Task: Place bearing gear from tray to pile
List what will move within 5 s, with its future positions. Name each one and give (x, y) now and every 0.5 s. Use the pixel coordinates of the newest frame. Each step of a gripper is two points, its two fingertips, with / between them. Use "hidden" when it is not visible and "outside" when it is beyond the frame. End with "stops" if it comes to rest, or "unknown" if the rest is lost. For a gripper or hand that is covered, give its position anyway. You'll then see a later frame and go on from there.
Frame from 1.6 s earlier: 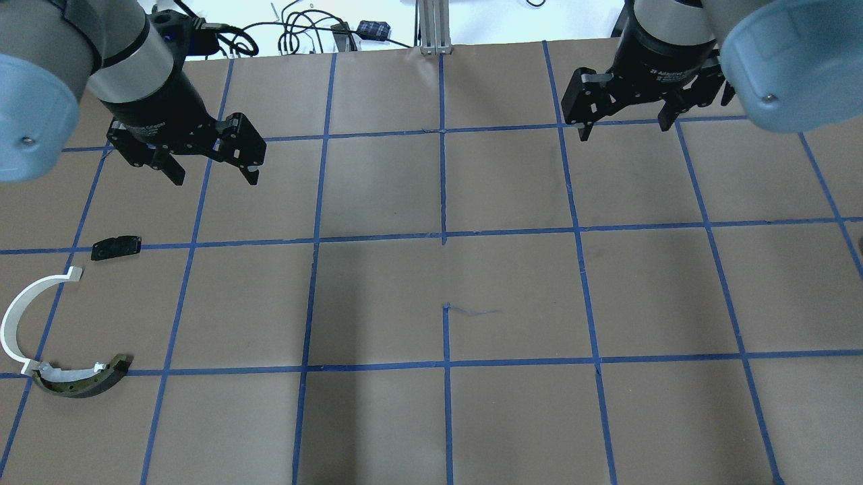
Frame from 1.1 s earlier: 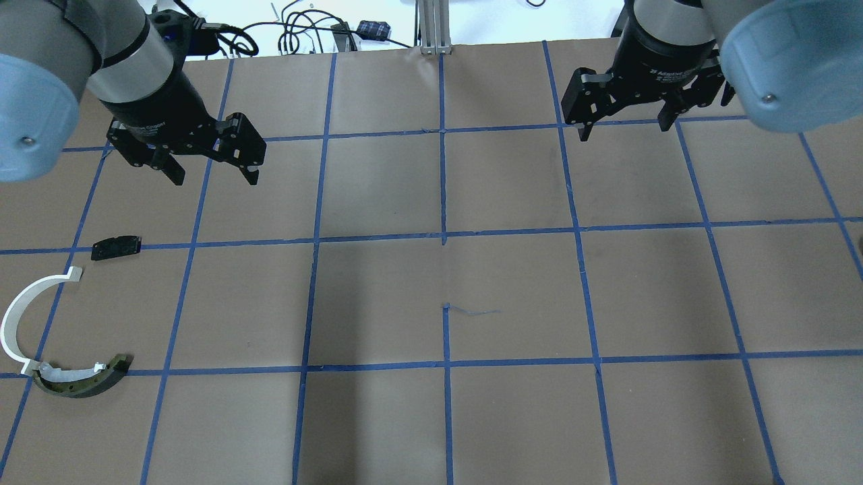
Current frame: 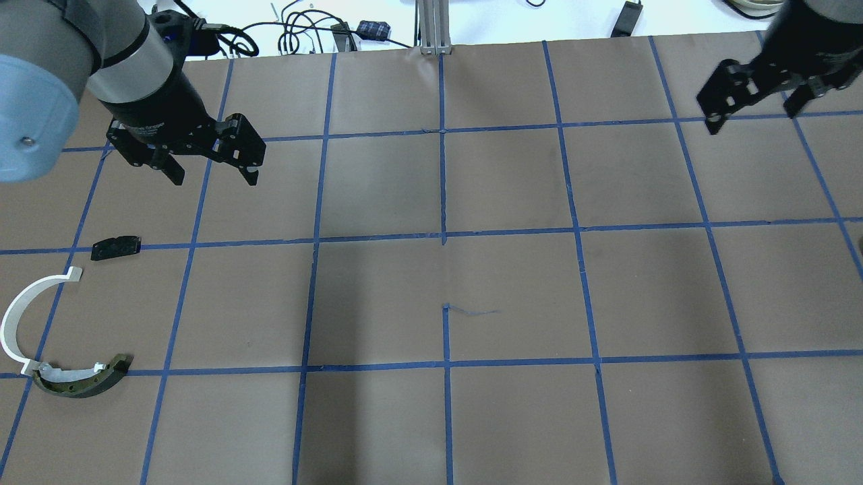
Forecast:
robot's right gripper: (717, 126)/(792, 110) outside outside outside outside outside outside outside outside outside outside

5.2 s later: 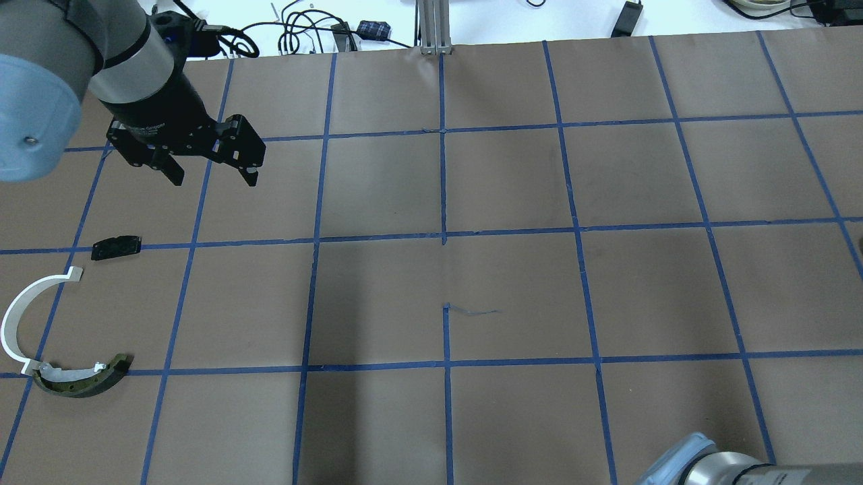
small black bearing gear: hidden hidden (712, 170) (544, 191) (459, 216) (480, 248) (502, 280) (514, 301) (521, 312) stops
robot's left gripper: (185, 180)/(252, 181) (186, 180)/(253, 181) (186, 180)/(254, 180) (179, 171)/(247, 171) (200, 184)/(263, 184) (229, 201)/(288, 196) (253, 202)/(309, 198) (327, 209)/(381, 203) (418, 244)/(469, 230) (474, 282)/(520, 262) (489, 310)/(534, 290)
robot's right gripper: outside outside (637, 167)/(655, 166) (482, 189)/(496, 190) (446, 207)/(460, 209) (450, 190)/(482, 192) (549, 149)/(603, 142) (751, 124)/(805, 102) outside outside outside

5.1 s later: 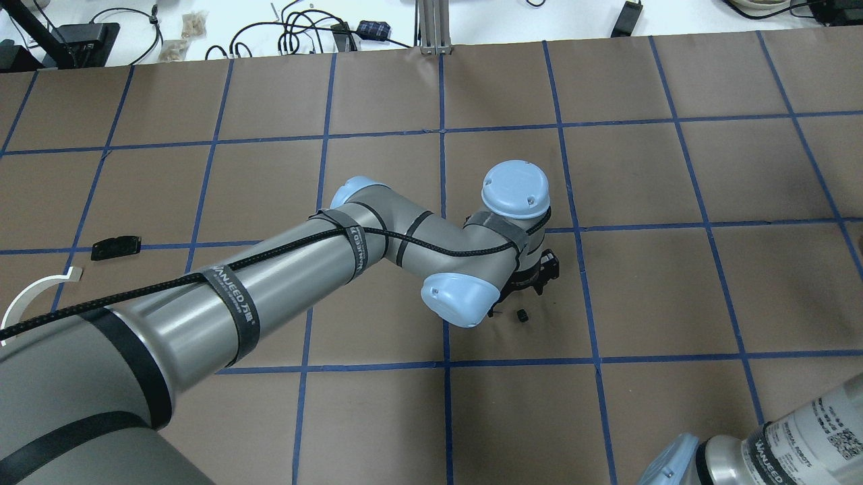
small black bearing gear: (522, 315) (522, 315) (522, 315) (516, 310) (493, 293) (383, 243) (262, 228) (108, 249) (83, 266) (76, 282) (88, 295)
robot's left gripper: (490, 312)/(534, 292) (492, 321)/(537, 302) (502, 321)/(528, 310) (515, 318)/(524, 314) (490, 297)/(497, 294) (376, 240)/(383, 239) (227, 226)/(235, 226) (103, 252)/(111, 252) (61, 278)/(69, 278) (64, 282)/(72, 282) (50, 285)/(82, 285)

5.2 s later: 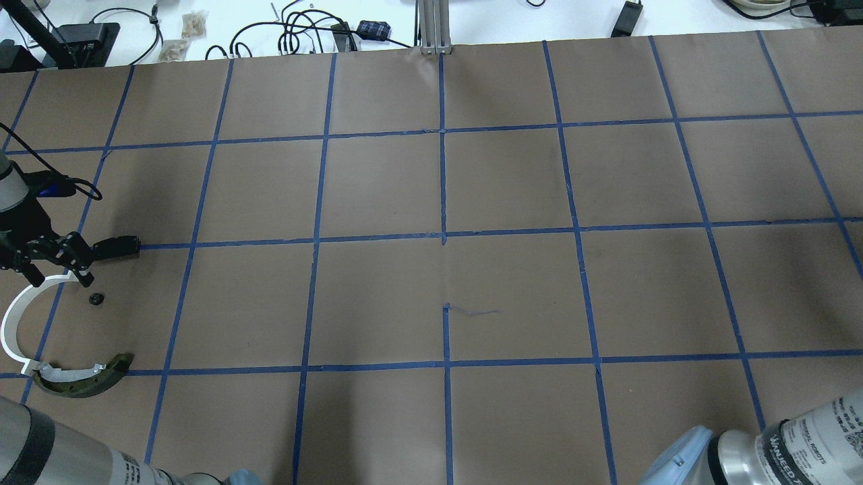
small black bearing gear: hidden hidden hidden hidden hidden hidden hidden hidden hidden (642, 195) (500, 215)
robot's left gripper: (43, 283)/(86, 283) (60, 261)/(108, 259) (72, 236)/(122, 236) (85, 231)/(135, 231) (89, 232)/(139, 231) (92, 232)/(142, 232) (118, 219)/(169, 217) (136, 197)/(190, 198) (148, 191)/(201, 194) (152, 194)/(206, 197) (158, 202)/(210, 203)
robot's right gripper: outside outside outside outside outside outside outside outside outside (631, 194)/(646, 196) (467, 220)/(476, 228)

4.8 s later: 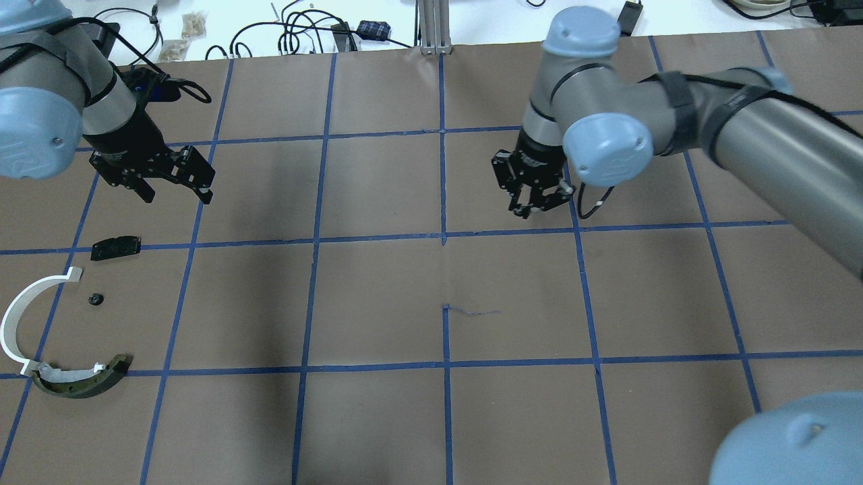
small black bearing gear: (519, 210) (473, 223) (431, 234) (431, 234) (431, 234) (431, 234) (431, 234) (431, 234) (431, 234) (415, 225) (364, 209)
robot's left gripper: (155, 198)/(208, 199) (160, 203)/(212, 204) (175, 199)/(226, 198) (243, 187)/(293, 193) (335, 194)/(383, 204) (381, 206)/(426, 218) (399, 216)/(441, 229) (405, 224)/(442, 236) (417, 229)/(433, 234) (419, 222)/(430, 225) (385, 206)/(396, 210)
robot's right gripper: (525, 209)/(537, 215) (440, 227)/(449, 237) (494, 192)/(533, 211) (606, 171)/(667, 178) (628, 134)/(702, 136) (606, 118)/(684, 117) (576, 126)/(648, 131) stops

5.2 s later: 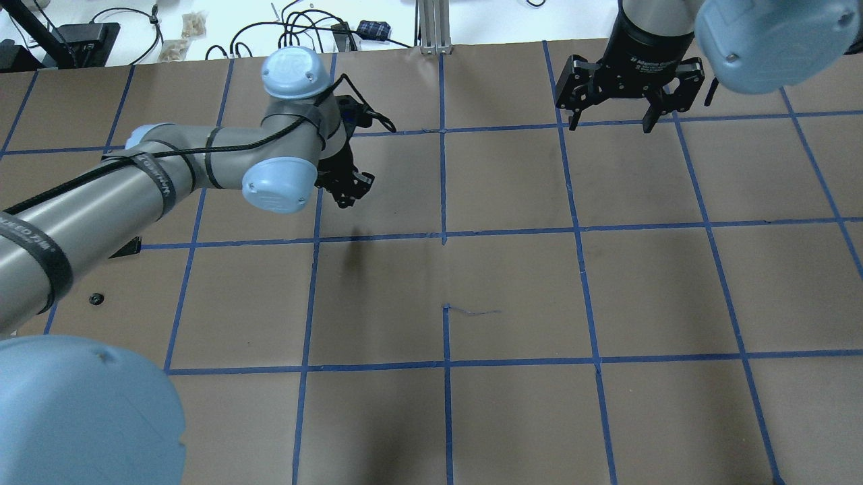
small black bearing gear: (344, 202) (219, 211) (134, 248) (102, 280) (107, 281) (113, 281) stops
robot's left gripper: (340, 198)/(351, 201) (214, 206)/(226, 209) (131, 246)/(142, 248) (96, 278)/(107, 279) (97, 286)/(108, 287) (90, 281)/(118, 285) (78, 277)/(122, 283) (82, 281)/(119, 286) (79, 280)/(119, 285) (79, 239)/(128, 244) (131, 175)/(188, 177)
robot's right gripper: (577, 126)/(646, 127) (580, 126)/(648, 127) (576, 106)/(644, 108) (571, 101)/(639, 102) (578, 126)/(644, 127) (577, 147)/(641, 150) (625, 104)/(710, 106) (612, 82)/(689, 82) (607, 109)/(679, 107) (620, 132)/(696, 130) (619, 123)/(697, 122)

